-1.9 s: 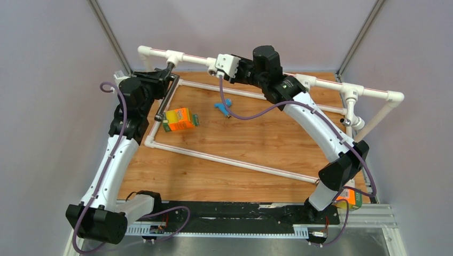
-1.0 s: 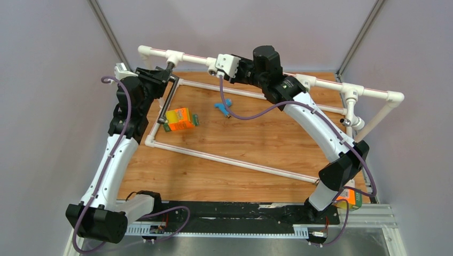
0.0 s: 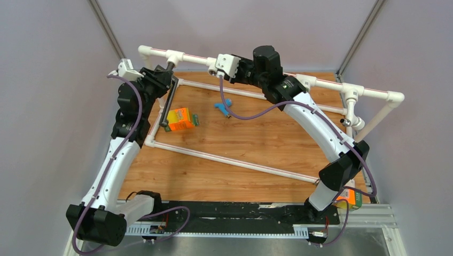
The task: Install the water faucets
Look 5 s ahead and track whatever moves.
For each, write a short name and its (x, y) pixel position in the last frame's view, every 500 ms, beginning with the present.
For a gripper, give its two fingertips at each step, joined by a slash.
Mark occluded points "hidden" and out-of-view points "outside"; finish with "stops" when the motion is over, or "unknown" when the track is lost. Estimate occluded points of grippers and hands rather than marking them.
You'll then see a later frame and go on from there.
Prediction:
dark metal faucet with long spout: (168, 93) (167, 94) (164, 94) (159, 94) (157, 93) stops
robot's left gripper: (168, 74)/(172, 71) (167, 74)/(173, 73) (167, 72)/(173, 75) (167, 73)/(171, 78) (166, 73)/(168, 79) (165, 73)/(171, 88) (166, 75)/(177, 94) (148, 77)/(176, 88) (128, 69)/(140, 60) (145, 79)/(149, 68) (152, 83)/(154, 73)

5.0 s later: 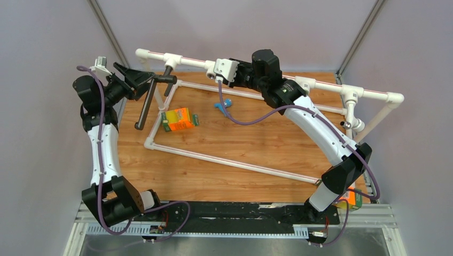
dark metal faucet with long spout: (154, 94) (154, 94) (154, 94) (154, 90) (159, 92) (168, 94) (166, 100) stops
robot's left gripper: (151, 83)/(153, 73) (162, 81)/(160, 71) (164, 74)/(163, 72) (164, 73)/(166, 69) (164, 71)/(171, 71) (169, 72)/(175, 74) (179, 70)/(203, 76) (136, 72)/(153, 63) (151, 86)/(157, 75) (160, 84)/(160, 78) (157, 79)/(162, 76)

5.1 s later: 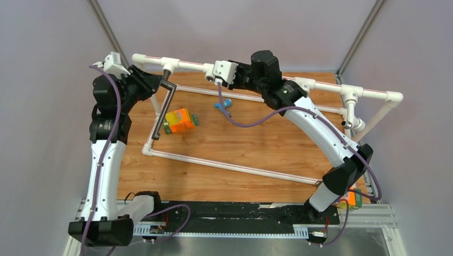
dark metal faucet with long spout: (163, 100) (157, 98) (150, 96) stops
robot's left gripper: (157, 79)/(163, 76) (167, 77)/(176, 79) (179, 75)/(201, 84) (134, 73)/(160, 70) (135, 91)/(150, 85) (147, 95)/(155, 92) (148, 93)/(149, 92) (146, 92)/(148, 92) (149, 87)/(152, 88) (173, 74)/(187, 83) (140, 71)/(164, 69)

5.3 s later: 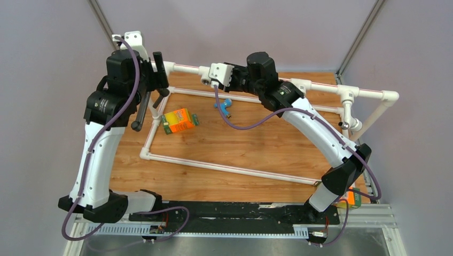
dark metal faucet with long spout: (149, 97) (148, 97) (147, 97) (156, 98) (161, 100) (161, 101) (160, 102) (160, 101) (158, 101) stops
robot's left gripper: (140, 75)/(163, 73) (144, 83)/(160, 81) (157, 79)/(162, 80) (167, 82)/(173, 85) (188, 86)/(207, 98) (123, 86)/(144, 76) (156, 83)/(160, 81) (163, 82)/(170, 83) (166, 80)/(186, 91) (146, 71)/(171, 72) (132, 91)/(143, 80)

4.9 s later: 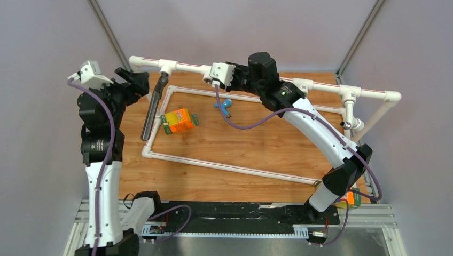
robot's left gripper: (129, 82)/(146, 72) (145, 94)/(152, 86) (153, 102)/(158, 98) (149, 96)/(149, 96) (148, 92)/(148, 92) (164, 83)/(169, 87) (151, 67)/(177, 72) (134, 74)/(157, 72) (152, 77)/(168, 77) (161, 77)/(168, 80) (180, 78)/(194, 88)

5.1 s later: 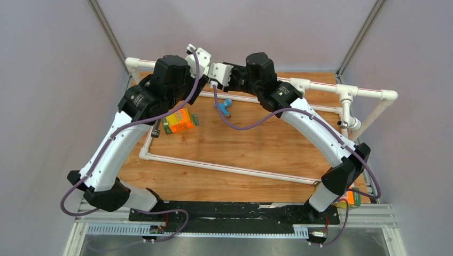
dark metal faucet with long spout: (159, 98) (160, 100) (160, 100) (161, 101) (158, 101) (152, 100) (148, 100) stops
robot's left gripper: (180, 78)/(196, 88) (124, 80)/(147, 75) (140, 88)/(149, 78) (147, 78)/(149, 77) (158, 75)/(163, 74) (192, 80)/(207, 89) (131, 73)/(154, 69) (130, 92)/(138, 82) (133, 97)/(143, 91) (144, 96)/(152, 94) (146, 95)/(147, 95)

